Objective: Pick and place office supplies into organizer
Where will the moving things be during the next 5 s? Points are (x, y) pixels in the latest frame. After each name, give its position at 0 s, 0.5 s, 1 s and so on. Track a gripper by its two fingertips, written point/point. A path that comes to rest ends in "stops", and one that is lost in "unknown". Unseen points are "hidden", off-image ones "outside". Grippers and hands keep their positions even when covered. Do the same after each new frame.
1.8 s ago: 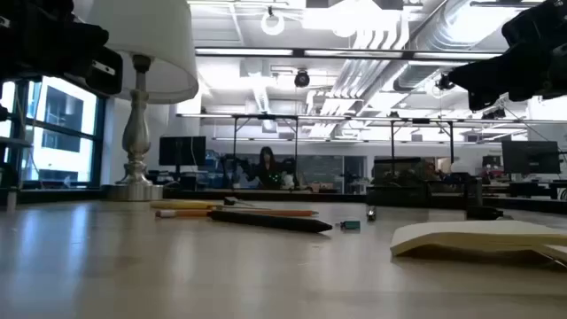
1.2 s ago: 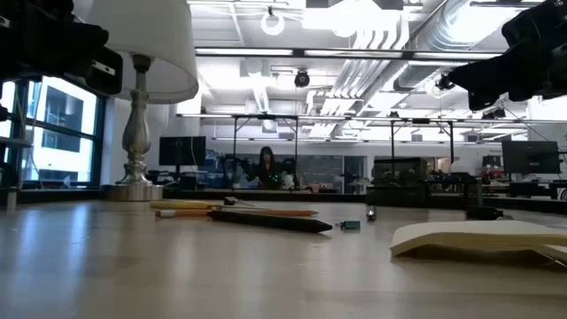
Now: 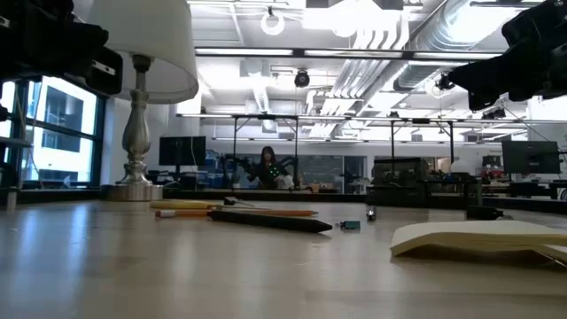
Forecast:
robot's left gripper: (104, 36)/(101, 34) (104, 36)/(101, 34) (104, 36)/(101, 34) (104, 36)/(101, 34) (104, 36)/(101, 34) (110, 39)/(107, 36) (143, 63)/(142, 61) (138, 25)/(136, 23) (144, 2)/(142, 0) (174, 37)/(165, 26) (197, 55)/(182, 33)
robot's right gripper: (453, 75)/(448, 78) (453, 75)/(448, 78) (453, 75)/(448, 78) (453, 75)/(448, 78) (453, 75)/(448, 77) (449, 75)/(445, 76) outside outside (421, 62)/(419, 68) (430, 128)/(420, 133) (472, 183)/(450, 180)

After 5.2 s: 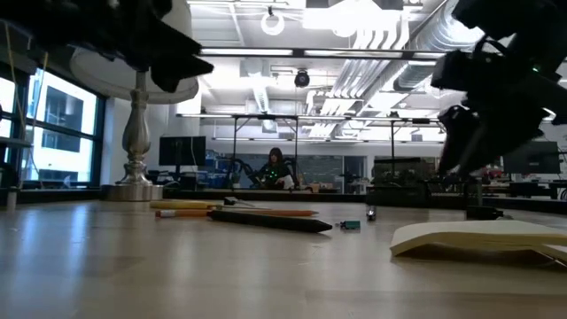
robot's left gripper: (213, 71)/(203, 55) (222, 135)/(215, 125) (212, 171)/(203, 169) (227, 157)/(226, 158) (251, 127)/(252, 132) (241, 165)/(234, 168) (241, 185)/(228, 191) (240, 187)/(230, 190) (234, 202)/(223, 205) (231, 203)/(224, 205) (233, 199)/(227, 200)
robot's right gripper: (454, 173)/(437, 171) (411, 129)/(400, 137) (422, 125)/(407, 133) (408, 124)/(395, 128) (404, 124)/(394, 127) (400, 118)/(390, 121) (402, 119)/(391, 122) (402, 118)/(391, 122) (404, 117)/(392, 122) (404, 116)/(392, 121) (402, 112)/(390, 118)

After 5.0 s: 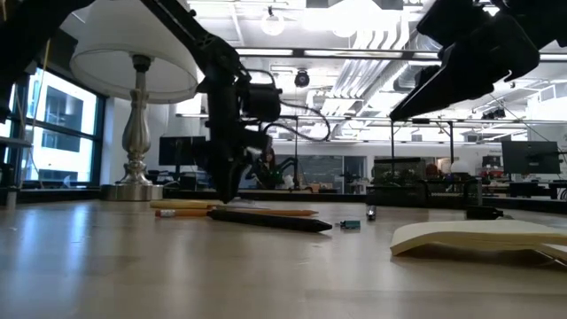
black binder clip: (235, 199) (278, 155) (321, 108) (335, 88) (337, 90) (348, 107) (358, 124) (380, 144) (391, 159) (387, 163) (385, 165)
robot's left gripper: (233, 199)/(227, 200) (278, 167)/(272, 164) (313, 112)/(303, 102) (322, 103)/(311, 92) (328, 98)/(318, 86) (327, 110)/(317, 100) (306, 103)/(297, 99) (299, 97)/(297, 91) (290, 81)/(288, 74) (283, 11)/(280, 2) (256, 17)/(252, 8)
robot's right gripper: (402, 112)/(390, 118) (392, 82)/(377, 90) (377, 69)/(362, 60) (356, 84)/(351, 78) (346, 84)/(346, 83) (349, 85)/(349, 85) (362, 114)/(362, 114) (386, 130)/(386, 130) (396, 150)/(396, 150) (395, 155)/(396, 155) (382, 155)/(388, 157)

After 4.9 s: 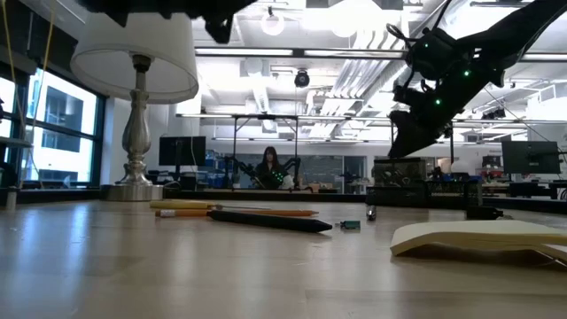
black binder clip: (384, 165) (386, 165) (401, 172) (400, 176) (395, 183) (394, 185) (388, 177) (388, 171) (388, 167) hidden hidden
robot's left gripper: outside (243, 79)/(241, 74) (243, 79)/(241, 74) (243, 73)/(241, 68) (242, 73)/(240, 67) (241, 75)/(238, 70) (240, 76)/(237, 71) (240, 75)/(238, 70) (240, 72)/(237, 66) (232, 35)/(228, 29) (226, 37)/(222, 31)
robot's right gripper: (388, 157)/(394, 157) (391, 158)/(395, 157) (408, 167)/(408, 167) (407, 169)/(409, 169) (400, 182)/(410, 182) (404, 183)/(405, 183) (389, 164)/(389, 164) (385, 158)/(386, 158) (389, 152)/(390, 152) (400, 158)/(409, 160) (394, 163)/(408, 164)

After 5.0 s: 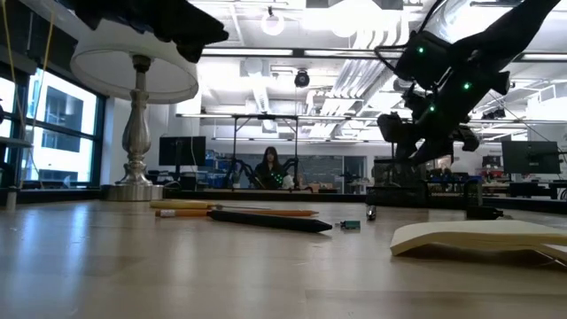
black pen: (371, 214) (371, 214) (371, 214) (371, 214) (371, 214) (371, 214) (371, 214) (379, 214) (390, 213) (395, 213) (396, 213)
robot's left gripper: (226, 37)/(222, 31) (218, 53)/(214, 46) (210, 86)/(207, 81) (218, 108)/(217, 105) (221, 100)/(220, 96) (220, 91)/(219, 88) (216, 60)/(213, 55) (212, 54)/(208, 49) (201, 67)/(197, 62) stops
robot's right gripper: (394, 163)/(408, 164) (386, 164)/(389, 169) (367, 135)/(368, 138) (363, 135)/(369, 141) (353, 183)/(362, 186) (341, 185)/(355, 188) (354, 197)/(370, 200) (371, 207)/(388, 208) (381, 216)/(396, 214) (389, 215)/(392, 215) (387, 215)/(399, 212)

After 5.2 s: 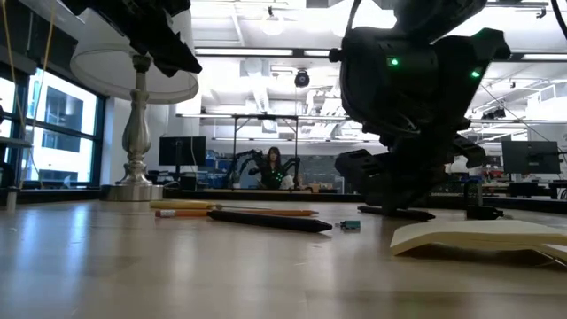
black pen: (396, 213) (395, 213) (402, 178) (410, 144) (400, 95) (385, 42) (377, 11) hidden hidden hidden hidden
robot's left gripper: (199, 70)/(195, 65) (200, 69)/(196, 64) (199, 70)/(195, 65) (199, 71)/(195, 66) (219, 21)/(212, 13) (253, 23)/(250, 12) (270, 3)/outside (267, 3)/outside outside outside outside
robot's right gripper: (386, 216)/(396, 213) (390, 222)/(395, 222) (392, 221)/(395, 221) (382, 160)/(384, 160) (394, 46)/(395, 47) (394, 33)/(396, 34) (344, 2)/(346, 3) outside outside outside outside/(288, 2)

